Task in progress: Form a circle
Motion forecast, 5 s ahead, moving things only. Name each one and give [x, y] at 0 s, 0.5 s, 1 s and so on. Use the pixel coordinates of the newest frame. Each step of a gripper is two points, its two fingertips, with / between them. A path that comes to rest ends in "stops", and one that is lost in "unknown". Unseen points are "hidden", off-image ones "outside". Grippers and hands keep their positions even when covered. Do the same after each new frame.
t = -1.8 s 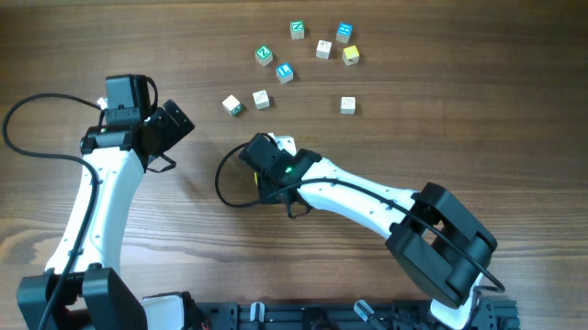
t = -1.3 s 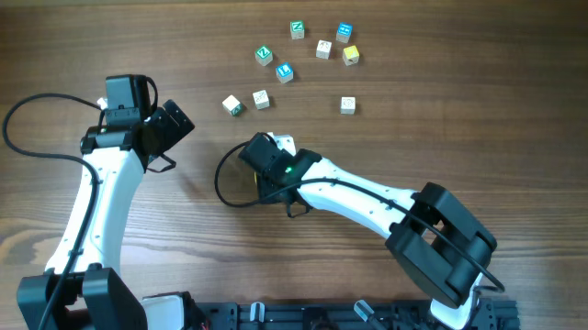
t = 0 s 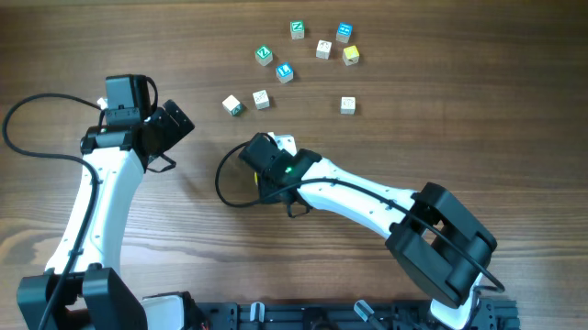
robot's right gripper: [272, 187]/[286, 185] [272, 187]/[285, 185] [271, 186]/[284, 184] [267, 185]/[285, 182] [322, 135]/[340, 136] [354, 113]/[397, 123] [354, 113]/[396, 122] [354, 113]/[397, 122] [357, 110]/[384, 116] [285, 170]/[285, 170] [246, 196]/[246, 196]

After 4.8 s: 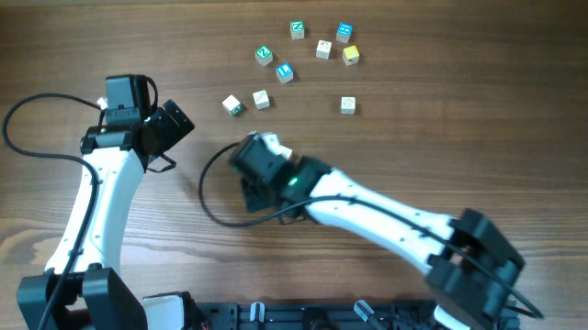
robot's left gripper: [145, 151]/[181, 122] [145, 151]/[181, 122] [145, 151]/[181, 122] [145, 151]/[181, 122] [145, 151]/[181, 122] [145, 151]/[181, 122] [145, 151]/[181, 122] [145, 151]/[181, 122] [145, 151]/[181, 122] [145, 145]/[180, 116] [209, 159]/[230, 152]
robot's right gripper: [256, 188]/[257, 188] [262, 188]/[263, 188] [263, 188]/[284, 180] [271, 190]/[284, 185] [276, 185]/[288, 182] [298, 181]/[298, 181] [293, 187]/[293, 187] [283, 189]/[284, 189] [286, 167]/[287, 167] [385, 97]/[427, 106] [404, 94]/[449, 106]

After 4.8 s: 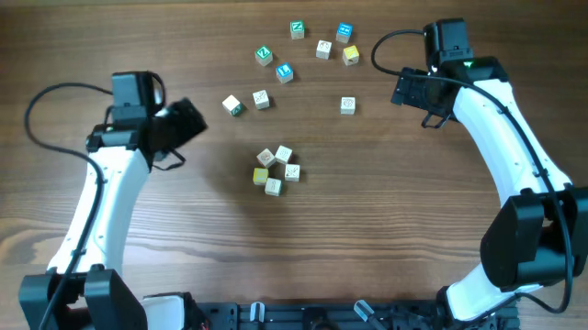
robot's left gripper: [175, 136]/[201, 118] [242, 191]/[266, 193] [260, 196]/[281, 200] [262, 194]/[280, 198] [267, 190]/[279, 193] [268, 187]/[281, 190] [268, 186]/[282, 189] [265, 176]/[281, 179] [267, 195]/[267, 195] [278, 203]/[280, 203] [281, 197]/[284, 197]

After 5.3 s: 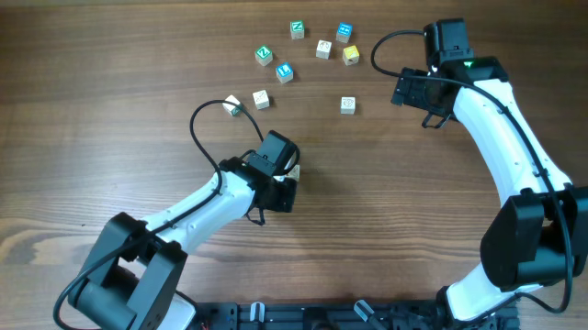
robot's left gripper: [281, 197]/[283, 197] [256, 138]/[257, 138] [238, 167]/[238, 167] [243, 178]/[244, 178] [245, 181]/[246, 181] [247, 181]/[247, 181] [250, 181]/[250, 181] [250, 180]/[250, 180] [251, 178]/[251, 178] [251, 178]/[251, 178] [208, 162]/[236, 151]

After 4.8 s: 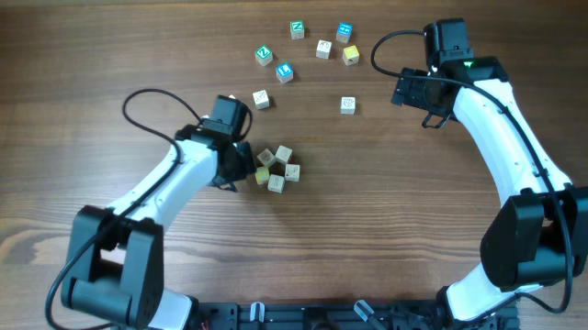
robot's left gripper: [238, 172]/[239, 171] [197, 165]/[235, 147] [197, 165]/[235, 147] [172, 158]/[215, 138] [172, 136]/[211, 121] [179, 180]/[215, 168] [166, 177]/[211, 173] [165, 173]/[215, 177] stops
robot's right gripper: [404, 94]/[449, 106] [404, 94]/[449, 106] [404, 94]/[449, 106] [404, 94]/[449, 106] [404, 94]/[449, 106] [404, 94]/[449, 106] [404, 94]/[449, 106] [404, 94]/[449, 106] [404, 94]/[449, 106] [404, 94]/[449, 106] [439, 59]/[493, 78]

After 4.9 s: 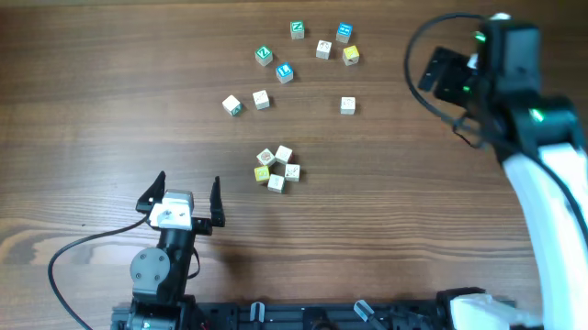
robot's right gripper: [434, 61]/[486, 79] [424, 86]/[475, 98] [383, 154]/[423, 152] [382, 178]/[422, 174] [388, 178]/[429, 172] [396, 179]/[440, 170] [407, 174]/[457, 164] stops

